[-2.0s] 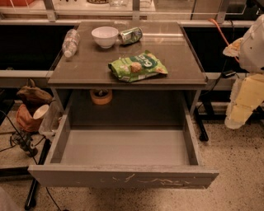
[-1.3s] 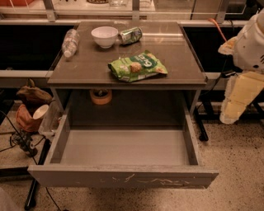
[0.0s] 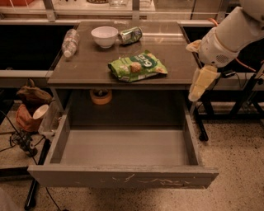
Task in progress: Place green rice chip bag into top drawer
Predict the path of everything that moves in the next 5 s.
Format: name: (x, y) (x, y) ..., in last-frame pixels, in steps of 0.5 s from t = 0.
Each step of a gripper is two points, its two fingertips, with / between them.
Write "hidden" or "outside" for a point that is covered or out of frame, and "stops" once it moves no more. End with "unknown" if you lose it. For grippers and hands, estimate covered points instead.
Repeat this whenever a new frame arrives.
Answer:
green rice chip bag: (137, 67) (137, 67) (137, 67) (137, 67) (137, 67) (137, 66) (137, 65) (143, 60) (142, 74) (139, 93) (139, 101)
robot gripper: (186, 48)/(192, 99) (169, 44)/(176, 90) (153, 40)/(162, 83) (141, 42)/(152, 81) (137, 47)/(147, 79) (136, 53)/(142, 72) (139, 54)/(143, 68) (147, 47)/(150, 61) (146, 60)/(150, 76) (143, 79)/(147, 94) (143, 87)/(147, 102)

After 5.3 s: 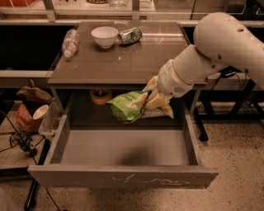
green rice chip bag: (139, 106) (137, 117) (137, 123) (134, 126) (131, 129) (129, 131) (129, 131) (129, 132) stops
robot gripper: (143, 91)/(146, 107) (140, 103)/(144, 119) (139, 110)/(143, 125) (137, 114)/(140, 127) (134, 117)/(137, 130) (132, 121)/(135, 132) (132, 121)/(134, 133) (131, 122)/(134, 135) (130, 121)/(134, 142) (131, 111)/(139, 149) (141, 105)/(148, 151)

